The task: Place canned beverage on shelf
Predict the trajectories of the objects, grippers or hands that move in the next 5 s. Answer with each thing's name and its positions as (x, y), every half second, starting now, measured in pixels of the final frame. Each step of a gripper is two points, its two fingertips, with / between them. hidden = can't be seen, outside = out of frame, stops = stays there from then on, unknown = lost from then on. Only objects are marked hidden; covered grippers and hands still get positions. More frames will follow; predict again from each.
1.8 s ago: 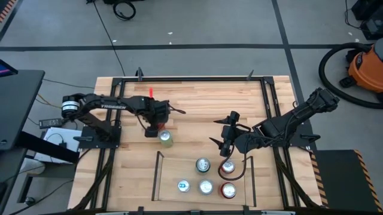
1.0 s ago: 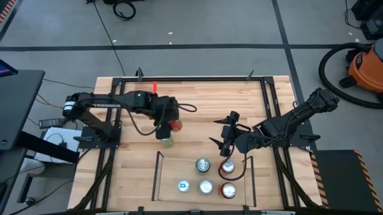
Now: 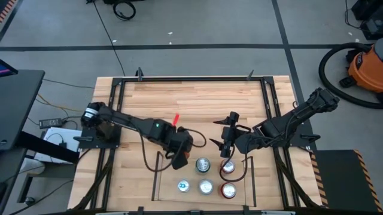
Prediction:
robot's left gripper: (177, 145)/(182, 157) (177, 156)/(181, 168) (183, 163)/(186, 176) (183, 163)/(185, 176) (183, 162)/(185, 176) (179, 161)/(180, 174) (177, 161)/(175, 174) (182, 160)/(182, 174) (183, 160)/(182, 175) (175, 159)/(173, 175) (174, 164)/(172, 180)

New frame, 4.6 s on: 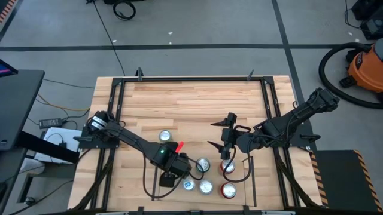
robot's left gripper: (174, 158)/(172, 174) (175, 166)/(173, 182) (177, 171)/(175, 187) (176, 160)/(174, 176) (179, 138)/(178, 153) (171, 127)/(171, 142) (165, 126)/(166, 140) (162, 126)/(163, 139) (160, 128)/(161, 140) (166, 125)/(168, 137) (166, 126)/(172, 136)

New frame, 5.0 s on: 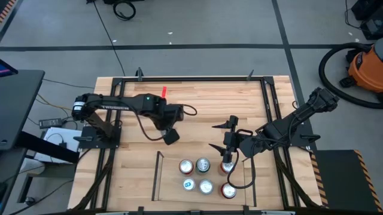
light green beverage can: (168, 133) (171, 150) (169, 158) (169, 164) (170, 166) (170, 167) (171, 167) hidden hidden (172, 167) (172, 167)
robot's left gripper: (166, 126)/(172, 136) (165, 140)/(173, 149) (164, 148)/(173, 157) (166, 156)/(174, 166) (168, 158)/(175, 168) (169, 156)/(176, 167) stops

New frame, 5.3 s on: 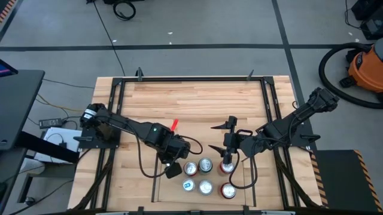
robot's left gripper: (169, 156)/(175, 171) (166, 161)/(172, 177) (166, 150)/(172, 167) (178, 141)/(177, 160) (177, 136)/(175, 154) (183, 140)/(180, 158) (175, 129)/(174, 147) (161, 125)/(161, 142) (152, 122)/(152, 138) (148, 121)/(148, 137) (144, 115)/(147, 130)
robot's right gripper: (209, 145)/(211, 128) (209, 145)/(211, 128) (209, 145)/(211, 128) (209, 146)/(212, 129) (216, 144)/(218, 127) (219, 142)/(221, 126) (220, 142)/(221, 125) (222, 136)/(224, 119) (223, 133)/(226, 118) (232, 124)/(235, 111) (231, 117)/(234, 108)

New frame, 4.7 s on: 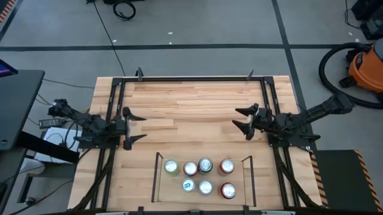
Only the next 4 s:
robot's right gripper: (232, 120)/(235, 109) (232, 114)/(234, 104) (235, 111)/(236, 100) stops

